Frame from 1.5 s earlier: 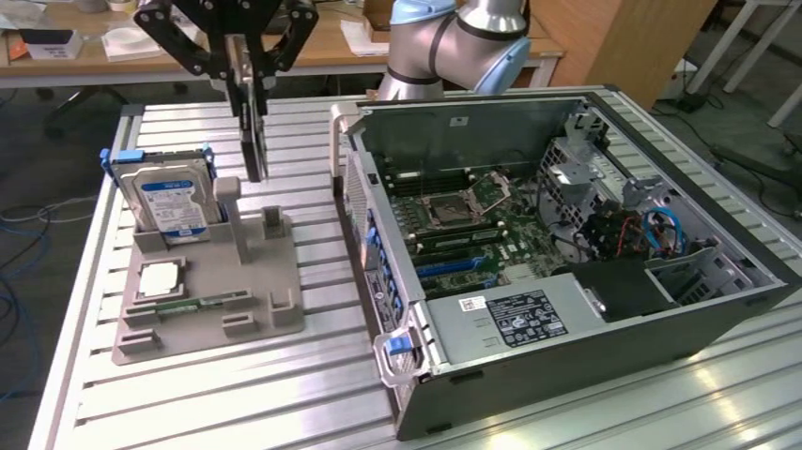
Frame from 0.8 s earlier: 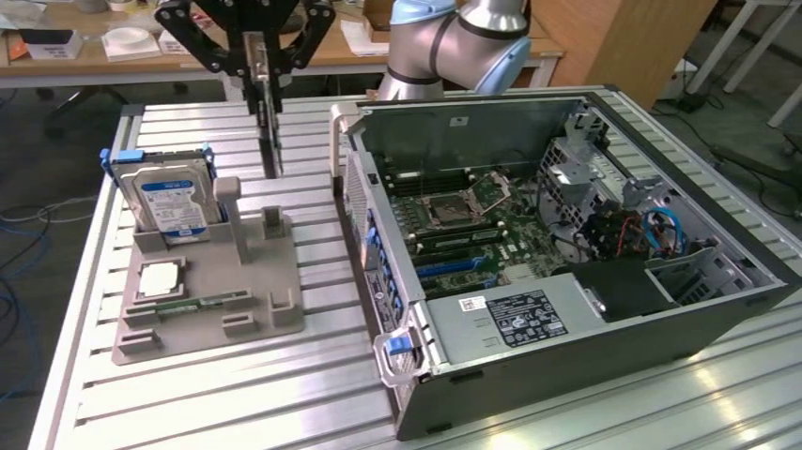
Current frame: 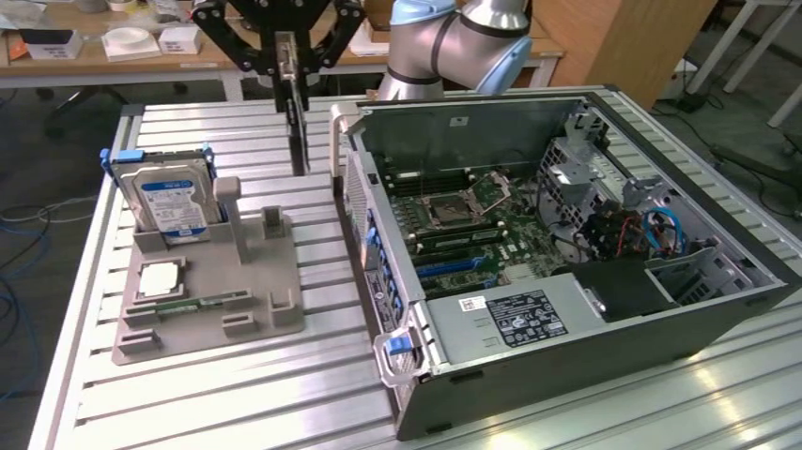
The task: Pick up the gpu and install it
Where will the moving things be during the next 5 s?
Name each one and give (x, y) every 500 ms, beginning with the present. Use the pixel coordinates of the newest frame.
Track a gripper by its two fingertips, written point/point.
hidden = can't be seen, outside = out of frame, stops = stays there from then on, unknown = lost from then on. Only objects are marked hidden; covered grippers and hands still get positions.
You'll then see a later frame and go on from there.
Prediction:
graphics card: (296, 106) (311, 105) (327, 104) (342, 103) (359, 102) (378, 102) (396, 102) (415, 101) (433, 101) (452, 101) (470, 100)
gripper: (299, 111)/(282, 112) (313, 110)/(296, 112) (327, 110)/(310, 111) (343, 109)/(326, 110) (358, 108)/(342, 109) (377, 107)/(361, 108) (395, 106)/(379, 107) (414, 104)/(398, 105) (432, 103)/(417, 104) (451, 102)/(437, 103) (470, 101)/(456, 102)

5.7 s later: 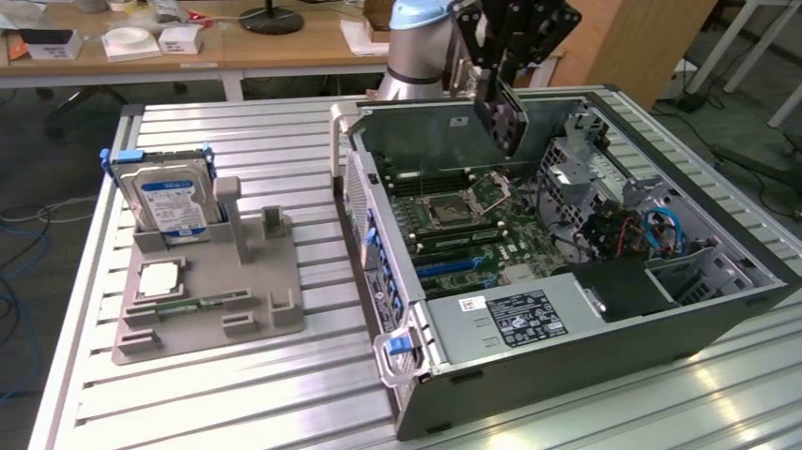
graphics card: (496, 100) (505, 100) (514, 99) (523, 99) (532, 99) (533, 99) (532, 99) (531, 99) stops
gripper: (496, 99)/(482, 100) (513, 99)/(500, 99) (530, 98)/(517, 98) stops

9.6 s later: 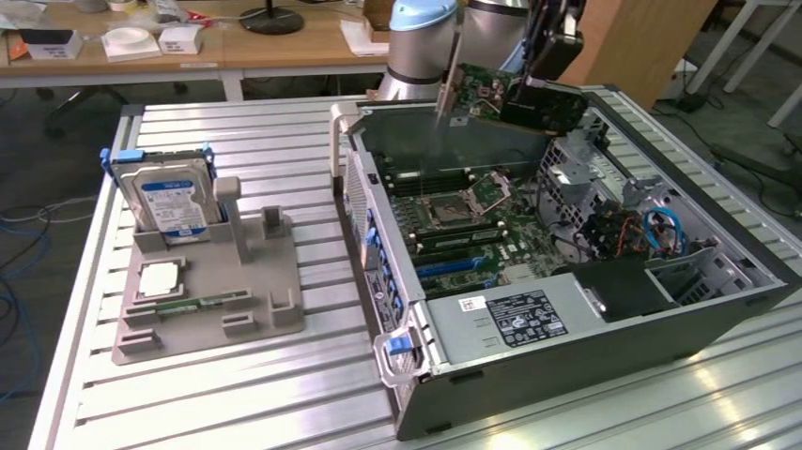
graphics card: (515, 100) (515, 101) (516, 102) (516, 102) (516, 104) (514, 109) (512, 115) (507, 123) (503, 131) (501, 139) (498, 148)
gripper: (521, 97)/(522, 105) (520, 98)/(523, 106) (520, 98)/(523, 106) (524, 99)/(528, 107) (523, 102)/(528, 110) (522, 107)/(527, 115) (518, 112)/(524, 121) (514, 119)/(519, 127) (510, 126)/(515, 134) (508, 135)/(513, 144) (508, 145)/(513, 154)

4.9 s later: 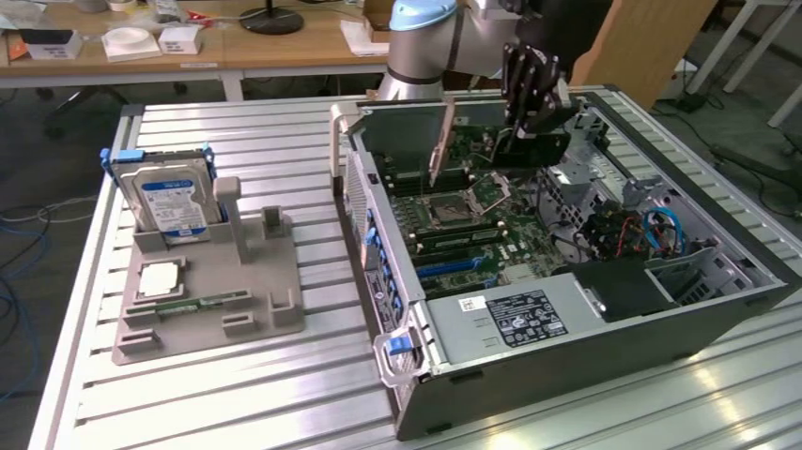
graphics card: (499, 146) (495, 154) (493, 161) (490, 169) (490, 173) (489, 178) (488, 184) (486, 191) (484, 197) (480, 204) (476, 210)
gripper: (508, 143)/(513, 152) (504, 151)/(508, 160) (502, 157)/(507, 166) (499, 163)/(504, 172) (497, 167)/(503, 176) (499, 172)/(504, 181) (503, 179)/(509, 189) (501, 186)/(507, 196) (495, 193)/(501, 202) (492, 198)/(498, 208) (477, 206)/(483, 215)

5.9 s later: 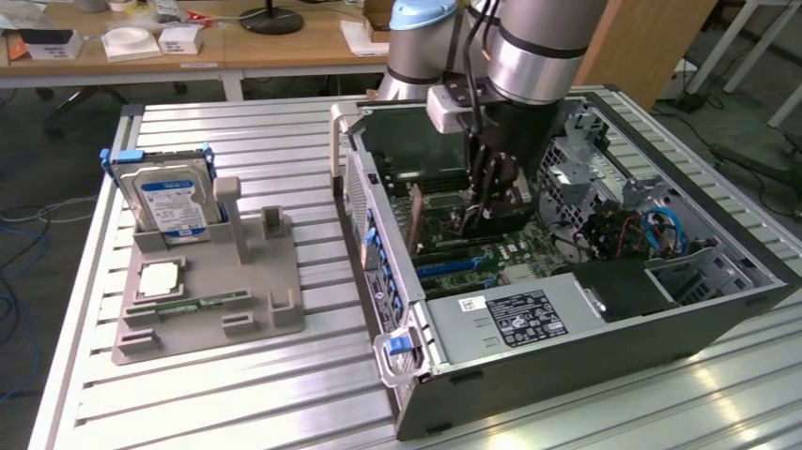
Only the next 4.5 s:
graphics card: (469, 221) (466, 224) (463, 227) (459, 230) (456, 234) (454, 236) (452, 238) stops
gripper: (475, 217)/(481, 227) (475, 222)/(480, 232) (473, 226)/(478, 236) (465, 229)/(470, 239) (463, 232)/(467, 242) (461, 236)/(465, 245) (457, 238)/(462, 247) stops

